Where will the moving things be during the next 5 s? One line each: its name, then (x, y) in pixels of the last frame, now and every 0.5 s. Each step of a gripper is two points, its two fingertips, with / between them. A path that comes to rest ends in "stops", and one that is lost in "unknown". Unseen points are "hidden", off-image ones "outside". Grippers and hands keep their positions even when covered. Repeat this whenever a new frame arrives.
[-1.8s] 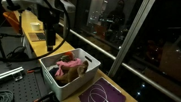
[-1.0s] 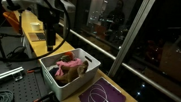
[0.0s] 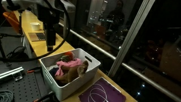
gripper: (50, 51)/(48, 41) (50, 51)/(48, 41) (50, 51)/(48, 41) (50, 51)/(48, 41) (55, 46)/(51, 38) (60, 42)/(55, 35) (62, 43)/(56, 36) (71, 47)/(65, 41) (78, 59)/(70, 53) (78, 71)/(70, 65) (78, 77)/(72, 72)

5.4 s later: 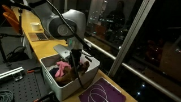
brown plush animal: (73, 73) (72, 51) (66, 33) (64, 32) (63, 33) (65, 46) (66, 53) hidden hidden hidden hidden
gripper: (75, 73)/(73, 71) (75, 50)/(74, 49) (68, 29)/(66, 29) (65, 31)/(64, 31) (65, 32)/(63, 31) (72, 35)/(66, 33) (81, 43)/(74, 39) (86, 54)/(78, 50) (82, 66)/(75, 60) (77, 75)/(71, 68) (75, 75)/(71, 69)

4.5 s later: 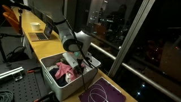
pink cloth: (68, 70) (67, 69) (66, 68) (65, 60) (65, 38) (58, 26) (45, 27) (48, 42) (50, 51) stops
cream patterned cloth: (76, 73) (75, 72) (75, 72) (74, 64) (75, 43) (68, 31) (56, 31) (61, 44) (63, 52) stops
gripper: (77, 75)/(71, 68) (75, 75)/(71, 69) (73, 70)/(71, 68) (73, 60)/(71, 59) (77, 34)/(75, 33) (64, 15)/(62, 15) (53, 23)/(51, 23) (60, 29)/(57, 28) (66, 29)/(59, 27) (78, 40)/(70, 36) (79, 56)/(71, 51)

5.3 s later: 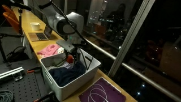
navy blue cloth: (68, 74) (68, 74) (67, 74) (67, 74) (66, 72) (66, 69) (71, 53) (68, 32) (61, 17) (58, 18) (57, 29)
white cloth: (61, 67) (60, 67) (59, 68) (59, 68) (59, 67) (59, 65) (60, 55) (57, 36) (50, 24) (48, 25) (49, 33)
red plush radish with green leaves: (64, 61) (64, 61) (62, 62) (62, 62) hidden hidden hidden (68, 66) (69, 68) stops
gripper: (75, 63)/(67, 58) (68, 74)/(61, 68) (66, 77)/(59, 71) (64, 75)/(61, 72) (64, 70)/(64, 70) (68, 60)/(68, 60) (75, 35)/(75, 35) (70, 9)/(70, 9) outside outside (60, 8)/(59, 8)

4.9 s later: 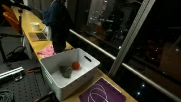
navy blue cloth: (57, 24) (58, 41) (59, 52) stops
white cloth: (48, 30) (51, 41) (52, 48) stops
red plush radish with green leaves: (70, 69) (70, 69) (70, 69) (70, 69) (70, 69) (70, 69) (70, 69) (70, 69) (70, 69) (69, 68) (73, 66)
gripper: (60, 7)/(60, 7) (64, 9)/(59, 8) (77, 10)/(68, 10) (91, 26)/(81, 25) (89, 45)/(80, 42) (88, 52)/(79, 48) (88, 53)/(80, 49) (90, 58)/(81, 54) (86, 65)/(78, 61) (82, 67)/(75, 63) (80, 67)/(74, 65)

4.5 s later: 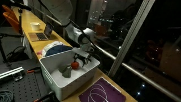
red plush radish with green leaves: (69, 69) (73, 66) (76, 64) (77, 50) (64, 37) (56, 38) (55, 42) (56, 43) stops
gripper: (82, 67)/(75, 63) (80, 67)/(74, 65) (81, 65)/(79, 64) (84, 48)/(82, 47) (69, 34)/(68, 34) (60, 36)/(59, 36) (62, 40)/(58, 41) (66, 39)/(59, 39) (69, 38)/(62, 38) stops

